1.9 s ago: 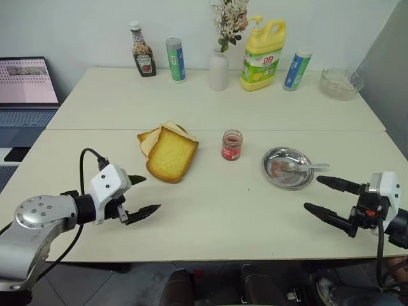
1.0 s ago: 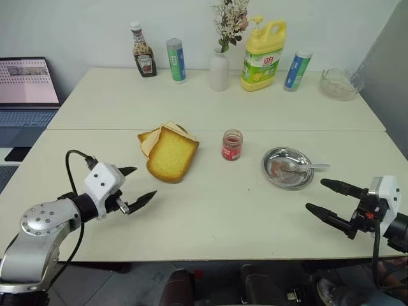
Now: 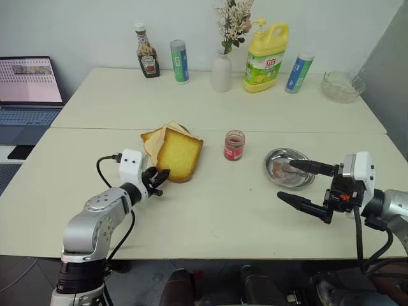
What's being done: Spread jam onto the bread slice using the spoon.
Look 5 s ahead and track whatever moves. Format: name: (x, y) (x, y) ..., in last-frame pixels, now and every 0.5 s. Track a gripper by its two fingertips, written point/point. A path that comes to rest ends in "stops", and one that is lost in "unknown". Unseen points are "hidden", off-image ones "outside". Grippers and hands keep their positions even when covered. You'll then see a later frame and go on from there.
golden toasted bread slice: (178, 155) (194, 176) (215, 200) (219, 203) stops
metal spoon: (303, 166) (303, 166) (303, 166) (303, 166) (303, 166) (303, 166) (303, 166) (303, 166) (303, 166) (305, 164) (310, 150)
left gripper: (156, 168)/(170, 170) (171, 187)/(176, 189) (192, 208)/(194, 209) (191, 203)/(200, 212) (173, 182)/(185, 203) (187, 174)/(196, 202) (209, 170)/(214, 203) (227, 166)/(229, 204) (226, 166)/(229, 204) (223, 167)/(227, 204) (211, 160)/(218, 194)
right gripper: (289, 163)/(277, 194) (292, 169)/(282, 202) (290, 180)/(283, 213) (288, 184)/(280, 217) (297, 183)/(288, 215) (307, 175)/(300, 199) (316, 166)/(313, 180) (321, 156)/(319, 164) (319, 154)/(318, 163) (325, 151)/(324, 160) (335, 135)/(334, 143)

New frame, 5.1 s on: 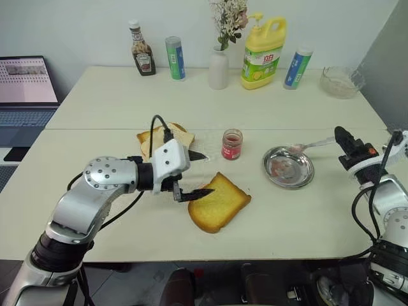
metal spoon: (311, 145) (259, 116) (246, 122) (239, 127) (235, 135) (237, 135) (237, 134) (237, 133) (236, 131) (238, 129) (240, 128)
left gripper: (207, 157)/(215, 189) (179, 146)/(196, 171) (182, 145)/(199, 170) (185, 145)/(202, 170) (187, 144)/(203, 169) (187, 144)/(203, 169) (188, 144)/(205, 169) (188, 145)/(205, 170) (187, 144)/(204, 169) (187, 143)/(204, 167) (187, 141)/(204, 166)
right gripper: (338, 128)/(337, 137) (272, 88)/(273, 96) (250, 95)/(253, 103) (238, 105)/(240, 111) (232, 115)/(234, 120) (236, 117)/(239, 122) (238, 115)/(241, 121) (242, 112)/(244, 119) (246, 109)/(247, 116) (249, 107)/(251, 114) (254, 105)/(255, 112)

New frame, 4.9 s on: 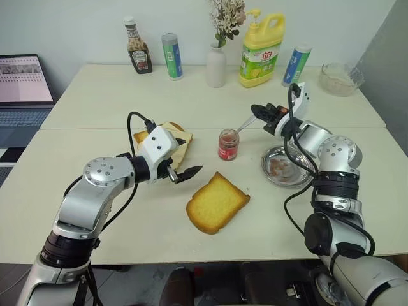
metal spoon: (240, 129) (243, 126) (244, 123) (239, 133) (224, 179) (220, 185) (225, 182) (230, 179) (219, 197) (227, 189) (232, 194)
left gripper: (187, 142)/(203, 166) (188, 140)/(205, 164) (193, 136)/(210, 161) (174, 166)/(187, 194) (169, 197)/(177, 229) (173, 201)/(181, 235) (180, 196)/(186, 231) (183, 190)/(190, 225) (179, 199)/(184, 234) stops
right gripper: (252, 106)/(254, 113) (259, 103)/(260, 110) (264, 101)/(265, 108) (258, 107)/(259, 115) (231, 151)/(234, 157) (219, 159)/(222, 164) (222, 159)/(224, 164) (233, 152)/(235, 157) (228, 170)/(230, 176) (239, 165)/(241, 171) (242, 167)/(244, 173)

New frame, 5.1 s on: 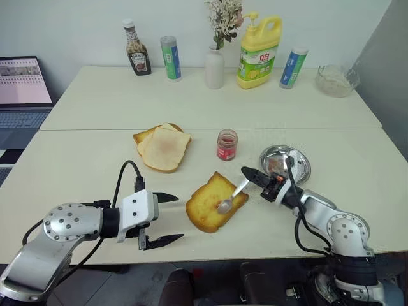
metal spoon: (233, 196) (232, 193) (231, 194) (229, 193) (228, 193) (229, 185) (229, 184) (229, 192) (250, 187) (278, 173) (302, 163)
left gripper: (179, 199)/(184, 235) (179, 197)/(184, 232) (178, 195)/(184, 229) (179, 195)/(184, 229) (179, 194)/(185, 229) (180, 194)/(186, 228) (182, 193)/(187, 228) (182, 193)/(188, 227) (192, 186)/(199, 220) (216, 172)/(225, 206) (242, 158)/(251, 191)
right gripper: (242, 168)/(244, 174) (240, 163)/(241, 170) (238, 164)/(240, 170) (236, 163)/(238, 169) (235, 162)/(237, 168) (238, 156)/(241, 163) (240, 155)/(242, 161) (239, 162)/(241, 168) (262, 159)/(264, 165) (294, 150)/(295, 157) (322, 143)/(321, 150)

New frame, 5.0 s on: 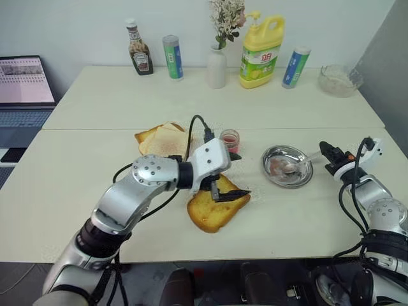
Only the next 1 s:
right gripper: (322, 143)/(321, 150) (321, 145)/(321, 154) (338, 152)/(315, 149)

